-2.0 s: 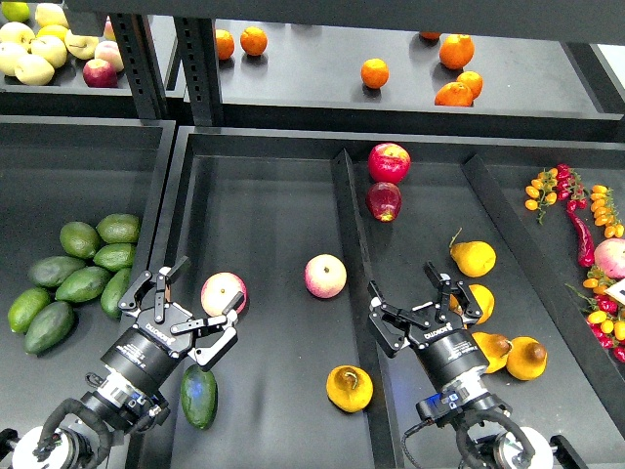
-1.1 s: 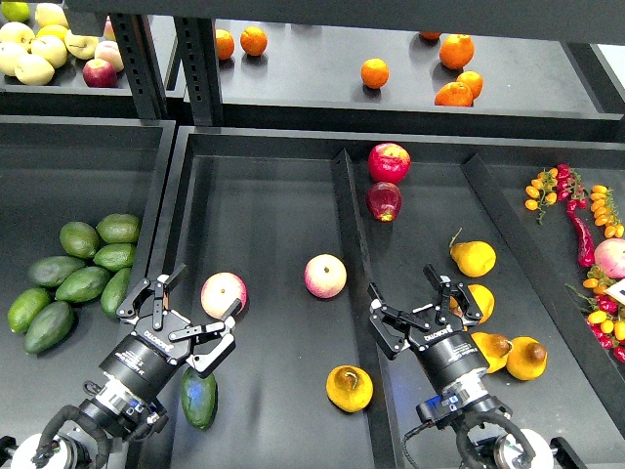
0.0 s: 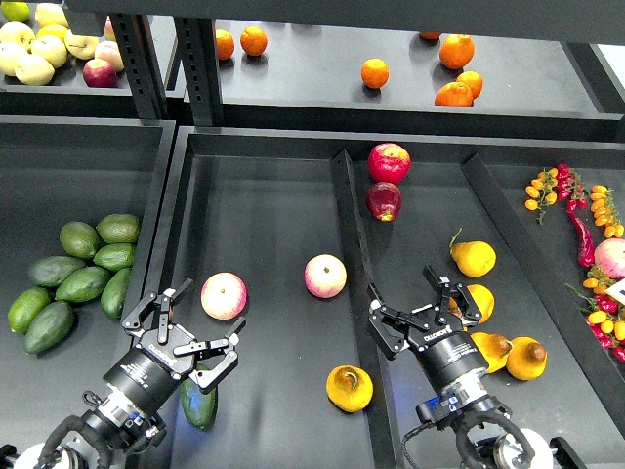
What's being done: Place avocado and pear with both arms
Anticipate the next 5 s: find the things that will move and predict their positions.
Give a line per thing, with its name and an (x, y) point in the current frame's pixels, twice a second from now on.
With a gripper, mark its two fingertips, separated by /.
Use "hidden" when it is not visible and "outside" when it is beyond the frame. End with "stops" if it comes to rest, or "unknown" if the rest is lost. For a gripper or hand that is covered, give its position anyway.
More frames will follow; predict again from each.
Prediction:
dark green avocado: (198, 397) (198, 397) (198, 397) (198, 397) (198, 397) (198, 397) (198, 397) (198, 397) (203, 406) (233, 364) (167, 266)
robot's left gripper: (206, 288)/(251, 326) (238, 277)/(272, 329) (203, 267)/(193, 322) (189, 288)/(142, 310) (213, 327)/(162, 327) (224, 345)/(174, 337) (220, 389)/(170, 382) (211, 396)/(170, 392) (202, 401)/(193, 401) (233, 349)/(229, 350) (177, 252)/(172, 255)
robot's right gripper: (424, 278)/(374, 293) (424, 278)/(374, 293) (423, 277)/(373, 292) (408, 244)/(360, 261) (407, 184)/(359, 201) (415, 177)/(365, 193) (415, 183)/(366, 198) (415, 186)/(366, 201) (414, 191)/(365, 207) stops

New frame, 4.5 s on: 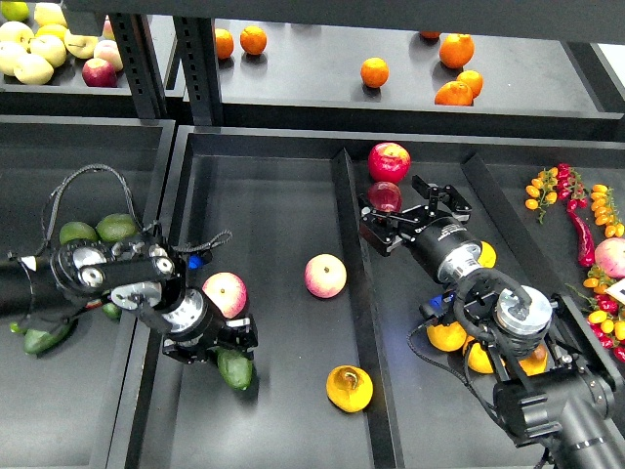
dark green avocado: (233, 363) (166, 266) (97, 287) (87, 291) (86, 281) (95, 271) (112, 264) (113, 264) hidden (113, 264) (113, 264)
robot's left gripper: (234, 346)/(230, 347) (174, 250)/(169, 253) (87, 274)/(81, 280) (83, 289)/(73, 298) (81, 270)/(64, 288) (102, 262)/(74, 291) (113, 219)/(80, 259) (162, 127)/(166, 182) (192, 160)/(229, 207) (167, 217)/(215, 257) (176, 254)/(223, 295)
robot's right gripper: (414, 193)/(366, 208) (411, 194)/(363, 210) (410, 196)/(361, 212) (410, 200)/(362, 216) (408, 207)/(360, 223) (407, 208)/(359, 225) (405, 213)/(357, 230) (406, 224)/(359, 240) (391, 220)/(345, 242) (427, 259)/(383, 296) (405, 313)/(369, 363)

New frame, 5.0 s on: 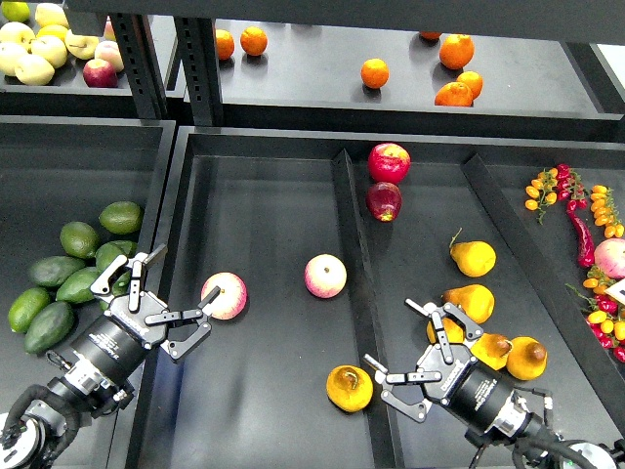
yellow pear: (350, 388) (350, 388) (350, 388) (350, 388) (350, 388) (350, 388) (350, 388) (351, 389) (350, 361) (396, 366) (442, 372)
robot's left gripper: (176, 255)/(223, 296) (179, 259)/(226, 301) (179, 259)/(226, 301) (179, 262)/(225, 304) (180, 263)/(227, 305) (181, 264)/(227, 306) (181, 264)/(228, 306) (181, 267)/(227, 309) (181, 268)/(227, 310) stops
robot's right gripper: (403, 318)/(370, 369) (411, 328)/(403, 384) (385, 341)/(383, 395) (363, 353)/(361, 404) (358, 351)/(355, 399) (349, 360)/(346, 393) (348, 363)/(345, 382) (347, 375)/(347, 378) (338, 347)/(337, 349) (402, 299)/(401, 302) (446, 351)/(445, 355)

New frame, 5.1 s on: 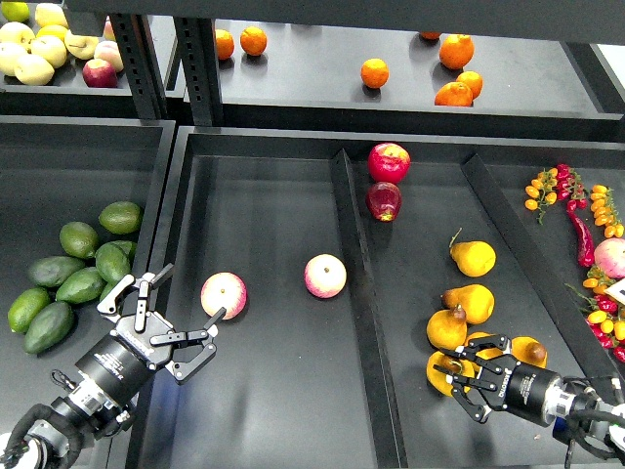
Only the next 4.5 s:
yellow pear: (450, 373) (458, 395) stops
robot's left gripper: (183, 273)/(228, 315) (182, 279)/(227, 320) (183, 279)/(228, 321) (184, 280)/(229, 322) (185, 281)/(231, 323) (187, 284)/(232, 326) (193, 292)/(237, 334) (201, 300)/(243, 343) (174, 189)/(226, 228) (160, 173)/(217, 209)
robot's right gripper: (449, 359)/(448, 362) (461, 374)/(454, 391) (481, 361)/(463, 407) (511, 329)/(494, 379) (462, 250)/(435, 297) (414, 209)/(372, 244) (421, 223)/(376, 247) (452, 213)/(400, 231) (460, 186)/(408, 200) (442, 205)/(392, 220)

